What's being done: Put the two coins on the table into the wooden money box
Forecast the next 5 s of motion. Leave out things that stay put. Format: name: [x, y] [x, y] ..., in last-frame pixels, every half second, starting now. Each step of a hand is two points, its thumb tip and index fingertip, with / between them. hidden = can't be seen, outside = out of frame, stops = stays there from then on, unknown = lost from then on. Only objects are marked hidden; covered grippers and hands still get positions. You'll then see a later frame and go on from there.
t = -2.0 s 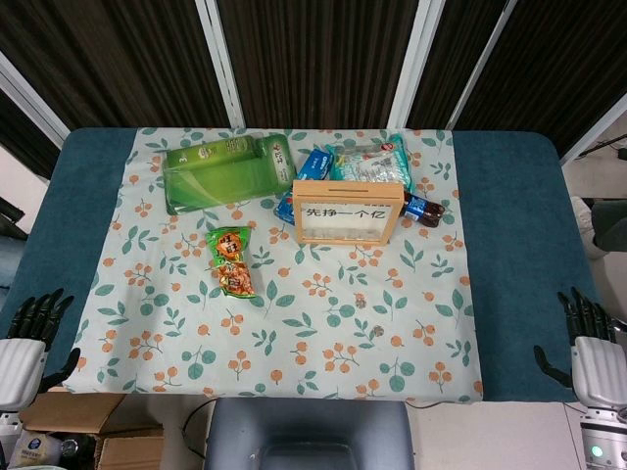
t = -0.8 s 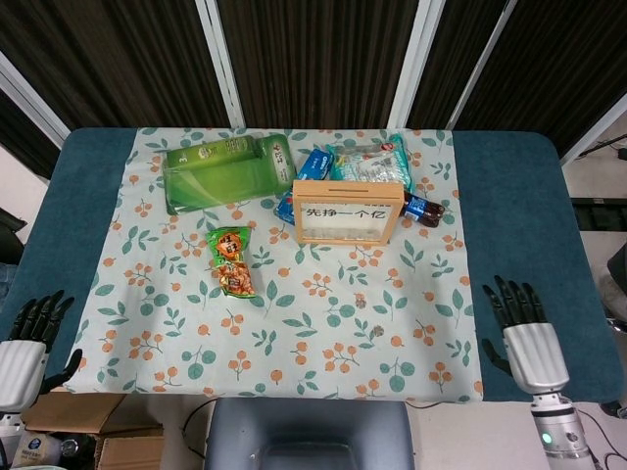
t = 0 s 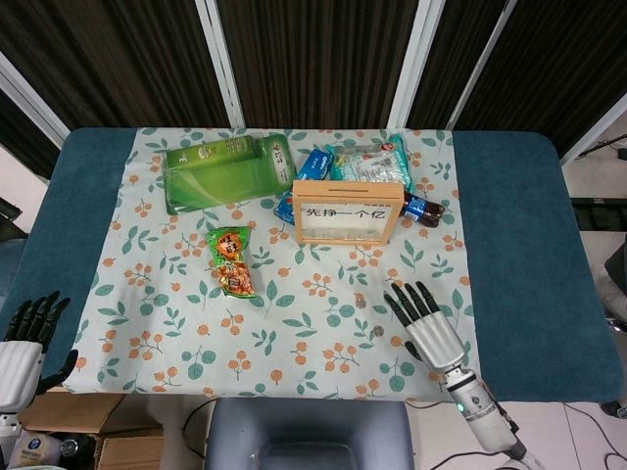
right robot hand: [407, 344]/[385, 296] [389, 346]/[377, 317] [383, 343]/[376, 324] [381, 341]/[376, 327] [380, 339]/[377, 329] [378, 337]/[376, 330] [377, 337]/[375, 330] [375, 336]/[373, 331] [375, 334]/[373, 329] [375, 324]/[374, 318] [379, 287]/[378, 281]

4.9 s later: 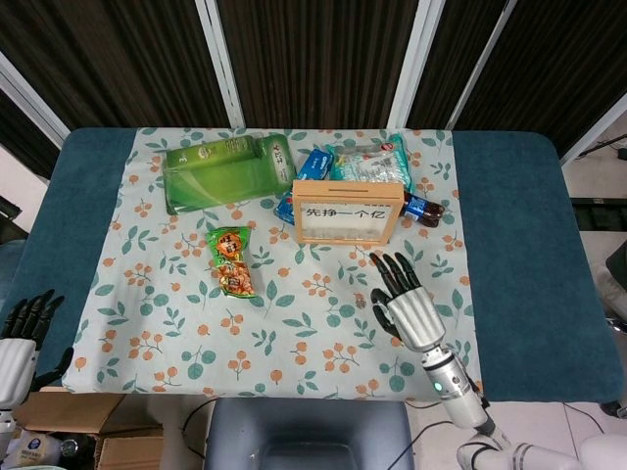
right robot hand: [375, 306]/[374, 301] [394, 209]/[395, 203] [366, 186]/[367, 180] [364, 182]/[366, 177] [360, 186]/[362, 181] [355, 187]/[357, 182] [355, 187]/[357, 182] [356, 188]/[356, 158] [388, 228]/[380, 180] [446, 311]/[431, 257] [406, 313]/[389, 264]

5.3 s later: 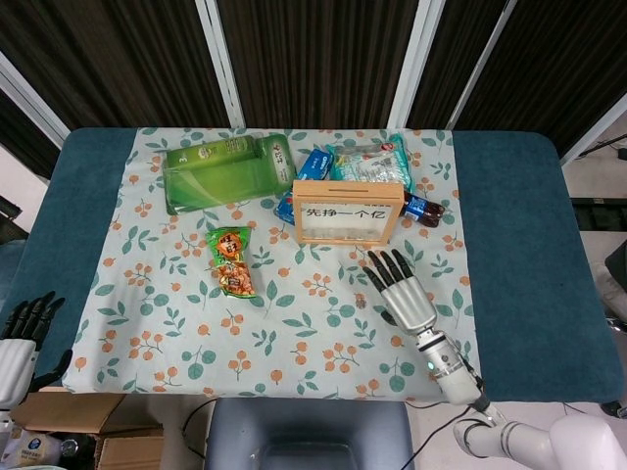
right robot hand: [382, 313]/[364, 268] [370, 318]/[357, 287] [367, 314]/[360, 297] [366, 313]/[361, 299] [365, 311]/[360, 301] [363, 310]/[359, 303] [363, 310]/[359, 303] [364, 312]/[361, 304] [364, 312]/[361, 301] [364, 308]/[362, 301] [365, 299]/[363, 292]

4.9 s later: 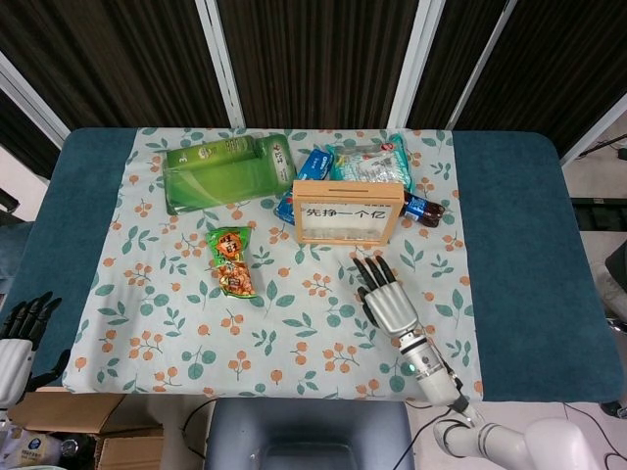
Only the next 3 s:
right robot hand: [364, 305]/[362, 299] [365, 271]/[364, 264] [377, 196]/[378, 190] [364, 182]/[366, 176] [355, 188]/[357, 182] [362, 190]/[363, 166] [373, 191]/[372, 140]

